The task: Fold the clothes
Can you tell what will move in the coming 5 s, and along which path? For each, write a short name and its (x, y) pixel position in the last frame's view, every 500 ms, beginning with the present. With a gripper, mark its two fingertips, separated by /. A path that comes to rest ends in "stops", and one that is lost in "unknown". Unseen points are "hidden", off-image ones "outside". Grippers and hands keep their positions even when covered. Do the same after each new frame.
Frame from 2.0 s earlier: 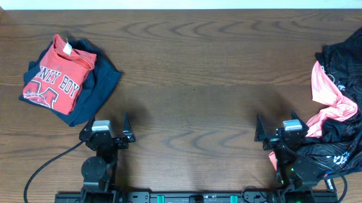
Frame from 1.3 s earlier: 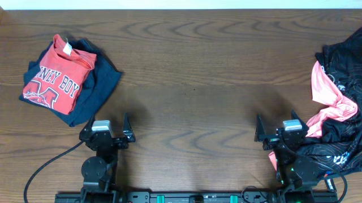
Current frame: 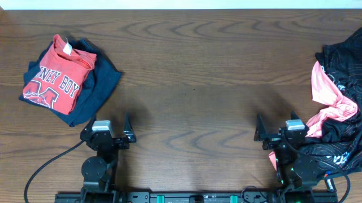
pink t-shirt: (331, 116) (331, 116) (331, 116) (317, 105) (294, 89) (258, 75) (258, 75) (258, 76) (248, 81) (233, 89) (230, 90)
black patterned jersey: (341, 110) (341, 110) (341, 111) (331, 107) (315, 100) (276, 93) (276, 93) (282, 94) (301, 108) (311, 130) (311, 130)
robot's left gripper: (97, 116)/(127, 114) (99, 119)/(129, 119) (104, 112)/(134, 112) (105, 113)/(135, 113) (105, 110)/(135, 110) (108, 98)/(137, 96) (140, 87)/(165, 89) (167, 99)/(182, 102) (163, 105)/(163, 105) (137, 107)/(137, 107) (136, 114)/(137, 114)
robot's right gripper: (258, 115)/(289, 112) (272, 113)/(304, 116) (292, 109)/(318, 116) (305, 125)/(315, 130) (251, 85)/(251, 85) (224, 86)/(246, 83) (219, 104)/(237, 100) (239, 112)/(239, 112) (355, 126)/(356, 127) (356, 115)/(361, 121) (292, 107)/(292, 107)

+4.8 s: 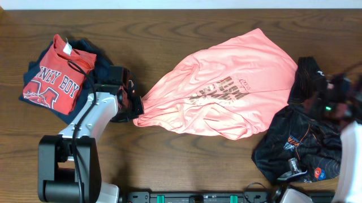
pink t-shirt: (230, 90) (230, 90) (230, 90) (231, 90) (233, 88) (234, 86) (212, 85) (212, 85) (211, 86) (210, 86) (206, 90)
black patterned jersey: (309, 131) (313, 128) (318, 126) (324, 130) (324, 133) (323, 136) (325, 141) stops
robot's left gripper: (136, 114)/(137, 114) (136, 114)/(137, 114) (136, 114)/(137, 114) (136, 114)/(137, 114) (137, 103)/(137, 102) (117, 76)/(118, 76) (114, 79)/(123, 75) (140, 126)/(151, 122) (145, 124)/(151, 122) (147, 125)/(147, 125) (127, 133)/(128, 132)
robot's right gripper: (305, 102)/(307, 103) (292, 112)/(292, 112) (342, 127)/(342, 127) (360, 100)/(361, 101) (311, 98)/(311, 98) (342, 113)/(344, 115) (349, 103)/(354, 110) (299, 98)/(310, 107) (294, 110)/(308, 118) (299, 122)/(301, 123) (302, 120)/(302, 120)

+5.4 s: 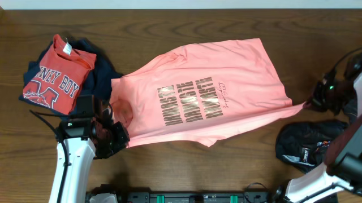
pink t-shirt: (201, 94) (204, 85) (202, 84) (201, 84) (205, 85) (225, 92) stops
robot's left gripper: (126, 144)/(126, 143) (114, 119)/(115, 119) (111, 105)/(115, 102) (111, 118)/(122, 111) (115, 118)/(125, 111) (120, 116)/(129, 111) (124, 80)/(139, 76) (140, 81)/(140, 81) (139, 88)/(148, 85) (143, 52)/(167, 52) (172, 52)/(193, 55)
robot's right gripper: (305, 105)/(305, 105) (288, 67)/(288, 67) (274, 52)/(279, 54) (271, 76)/(286, 80) (274, 92)/(274, 92) (304, 108)/(304, 108) (302, 82)/(325, 90) (298, 78)/(315, 83) (277, 66)/(297, 72) (277, 49)/(300, 56) (274, 45)/(297, 51)

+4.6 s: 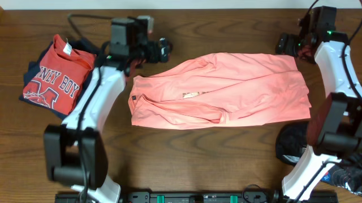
pink t-shirt: (225, 92) (225, 92) (225, 92) (225, 93) (225, 94) (224, 100) (224, 106) stops
robot's left gripper: (149, 43)/(173, 44) (177, 55)/(197, 59) (192, 61)/(193, 61) (195, 63)/(195, 64) (193, 71)/(193, 71) (189, 77)/(189, 77) (183, 102)/(188, 102) (164, 104)/(172, 104) (132, 94)/(152, 91) (134, 100)/(154, 99) (149, 107)/(150, 107)
robot's right gripper: (276, 47)/(300, 54) (273, 45)/(296, 51) (275, 47)/(294, 51) (272, 52)/(291, 56) (281, 55)/(281, 55) (299, 65)/(299, 65) (313, 89)/(324, 91) (310, 95)/(324, 98) (307, 95)/(323, 99) stops

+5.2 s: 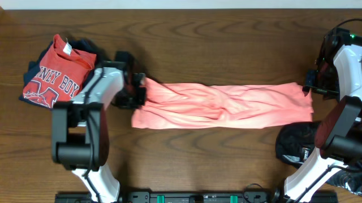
pink t-shirt: (221, 105) (197, 102) (210, 104) (222, 106) (222, 106) (223, 105) (222, 100) (211, 104) (211, 104) (214, 104) (179, 92)
robot's left gripper: (138, 107)/(139, 107) (133, 88)/(133, 88) (204, 98)/(205, 98) (192, 91)/(208, 96) (153, 80)/(170, 80) (140, 85)/(157, 83) (137, 85)/(156, 82) (136, 86)/(157, 83) (157, 92)/(181, 90) (195, 107)/(209, 110) (162, 83)/(162, 83)
robot's right gripper: (307, 95)/(323, 99) (306, 95)/(322, 99) (305, 95)/(321, 99) (282, 90)/(300, 95) (259, 103)/(277, 108) (274, 101)/(274, 101) (242, 85)/(242, 85) (182, 112)/(199, 105) (224, 87)/(250, 84) (255, 85)/(283, 87) (256, 86)/(284, 88)

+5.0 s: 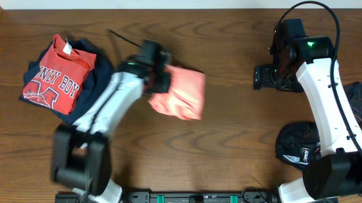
pink t-shirt: (179, 92) (78, 57) (57, 66) (59, 67) (63, 68) (69, 72) stops
robot's left gripper: (162, 83)/(162, 83) (45, 68)/(45, 68) (24, 96)/(47, 77) (6, 48)/(31, 30) (85, 80)/(87, 77) (87, 86)/(96, 75) (104, 80)/(130, 72) (92, 123)/(123, 116) (82, 141)/(116, 136) stops
robot's right gripper: (256, 86)/(284, 88) (256, 86)/(284, 88) (256, 86)/(284, 88) (256, 85)/(284, 87) (256, 85)/(284, 87) (256, 84)/(284, 86) (266, 72)/(295, 78) (274, 90)/(303, 99) (283, 113)/(317, 117) (277, 145)/(311, 150) (282, 130)/(317, 133)

